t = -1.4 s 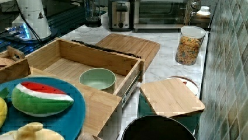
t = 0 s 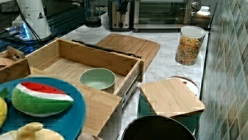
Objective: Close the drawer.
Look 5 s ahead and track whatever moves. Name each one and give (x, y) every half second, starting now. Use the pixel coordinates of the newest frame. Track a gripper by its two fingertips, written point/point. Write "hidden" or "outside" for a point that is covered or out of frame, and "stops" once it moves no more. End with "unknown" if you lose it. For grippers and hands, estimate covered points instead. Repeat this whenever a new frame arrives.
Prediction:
wooden drawer with black handle: (87, 70) (87, 70) (87, 70) (87, 70) (87, 70) (87, 70) (82, 73) (77, 78) (70, 85) (61, 93) (53, 102)
light green bowl: (98, 81) (98, 81) (98, 81) (98, 81) (98, 81) (98, 81) (93, 85) (87, 91) (84, 94) hidden hidden
black robot gripper: (122, 14)/(124, 14) (126, 19)/(128, 19) (126, 29)/(129, 29) (124, 40)/(127, 40) (115, 45)/(118, 45) (107, 50)/(109, 50) (102, 54)/(105, 55) (99, 59)/(101, 60) (94, 64)/(96, 65) (86, 71)/(89, 72) (79, 78)/(82, 80)

